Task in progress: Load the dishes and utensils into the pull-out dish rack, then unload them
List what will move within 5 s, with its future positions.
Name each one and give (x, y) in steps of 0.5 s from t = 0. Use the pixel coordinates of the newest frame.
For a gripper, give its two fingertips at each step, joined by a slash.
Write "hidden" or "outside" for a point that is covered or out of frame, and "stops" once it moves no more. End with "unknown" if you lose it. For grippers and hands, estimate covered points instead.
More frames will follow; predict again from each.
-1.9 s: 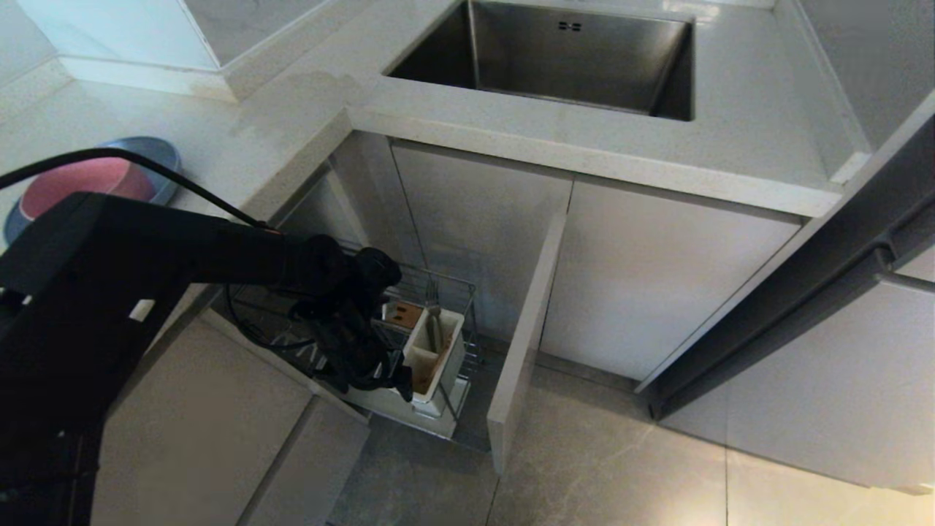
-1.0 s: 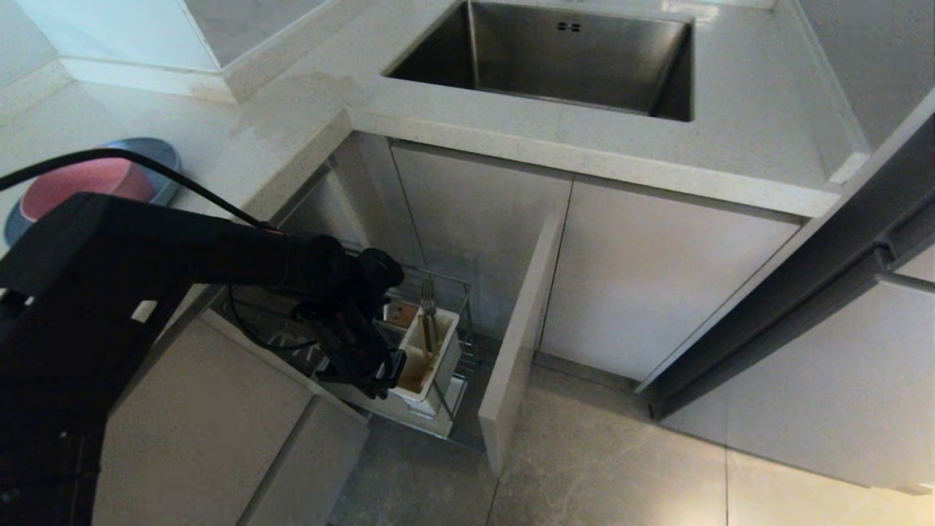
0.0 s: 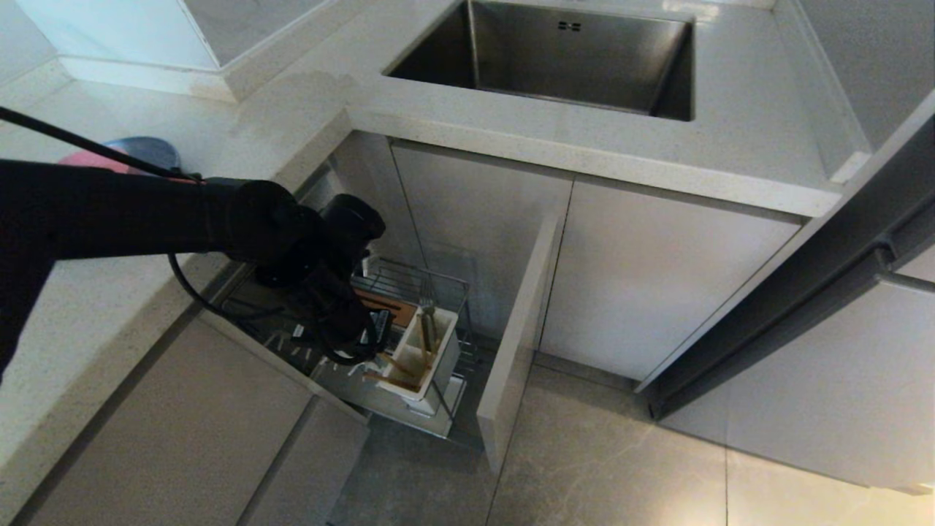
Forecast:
wooden chopstick: (392, 364) (375, 332) (351, 302) (339, 282) (277, 188) (228, 113) hidden hidden hidden (3, 153) (4, 146)
robot's left gripper: (359, 354)/(365, 354) (342, 328)/(348, 328) (320, 305)/(326, 306) (307, 287)/(314, 287) (281, 237)/(289, 237) (151, 93)/(160, 91) outside outside outside outside outside

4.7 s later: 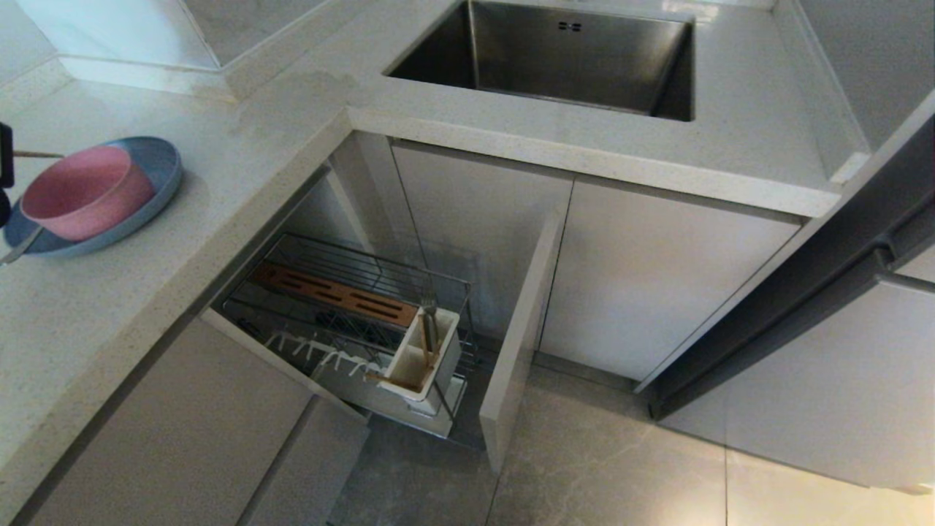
wooden chopstick: (3, 153) (4, 142) (6, 134) (6, 138) (7, 142) (13, 145) (16, 148) (12, 156) (28, 156) (39, 164) (43, 171)
pink bowl: (86, 193) (86, 193) (86, 193) (86, 193) (86, 193) (86, 193) (86, 193) (86, 193) (86, 193) (93, 186) (103, 179)

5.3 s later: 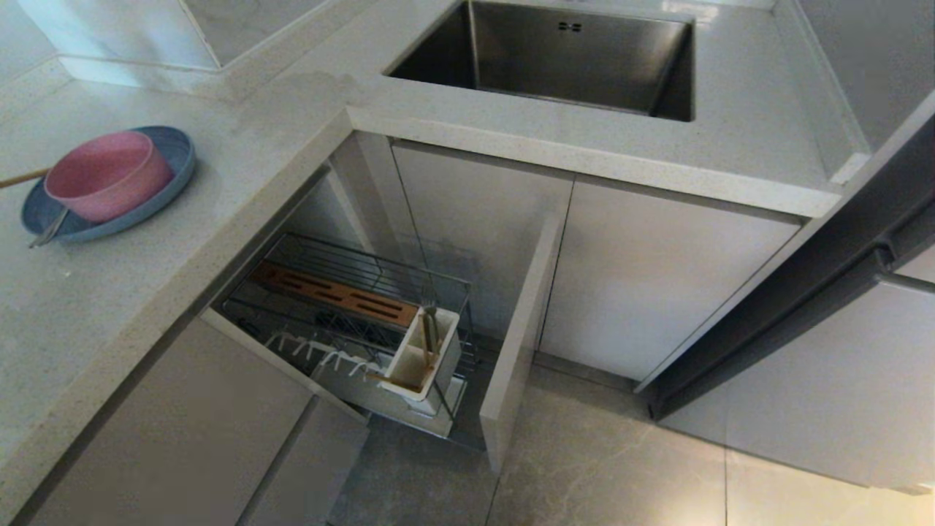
wooden chopstick: (41, 172) (15, 229) (15, 229) (15, 229) (15, 229) hidden hidden (15, 229) hidden hidden hidden
robot's left gripper: outside outside outside outside (52, 63)/(52, 61) (184, 263)/(186, 263) (228, 351)/(240, 353) (280, 357)/(327, 363) (319, 358)/(377, 366) (320, 373)/(383, 382) (332, 383)/(395, 392)

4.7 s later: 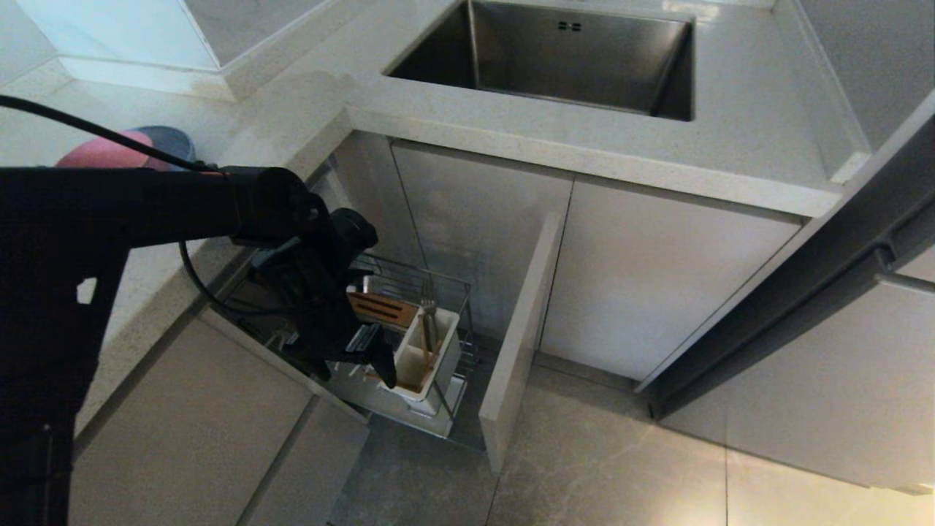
wooden chopstick: (393, 383) (393, 383) (393, 383) (393, 383) (393, 383) (392, 382) (388, 373) (384, 360) (360, 340) (321, 314) (221, 242)
robot's left gripper: (326, 377)/(389, 386) (335, 388)/(398, 397) (341, 396)/(403, 405) (347, 394)/(408, 402) (349, 388)/(409, 395) (361, 383)/(394, 385) (377, 384)/(378, 384) (372, 366)/(373, 366) (348, 338)/(349, 338) (306, 315)/(307, 315) (213, 254)/(215, 254)

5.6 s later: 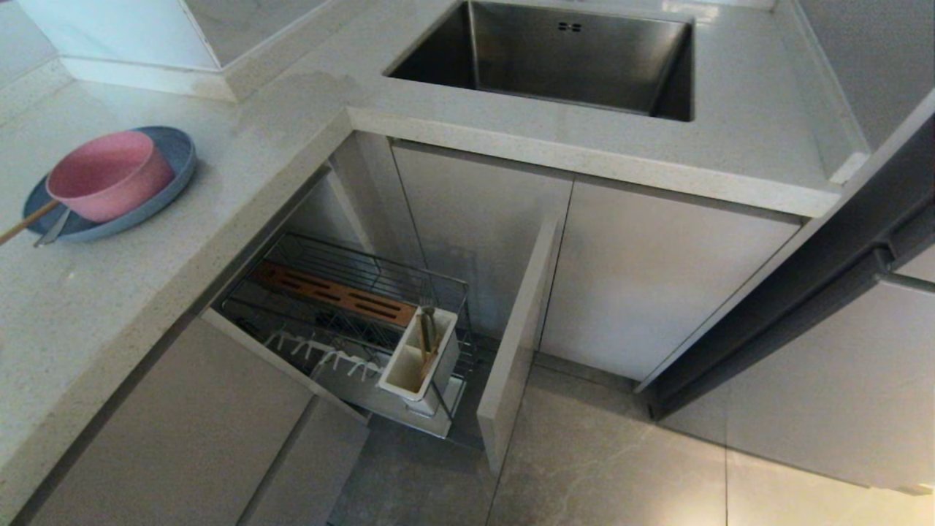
wooden chopstick: hidden hidden (1, 39) (6, 82) (11, 122) (21, 154) (26, 178) (23, 196) (18, 213) (16, 222) (16, 222)

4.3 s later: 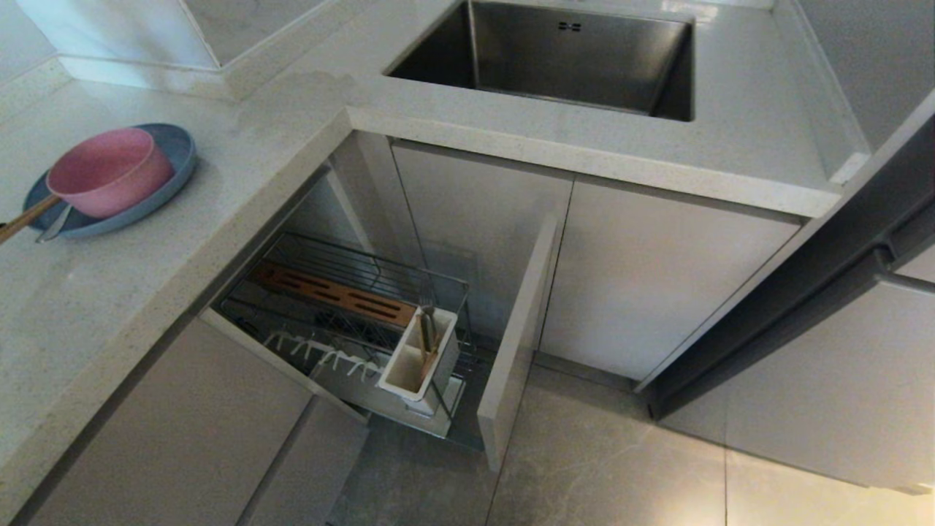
robot's left gripper: outside outside outside outside outside outside (52, 335)/(53, 335) (225, 253)/(226, 253) (365, 219)/(366, 219) (459, 254)/(460, 254) (504, 268)/(505, 269)

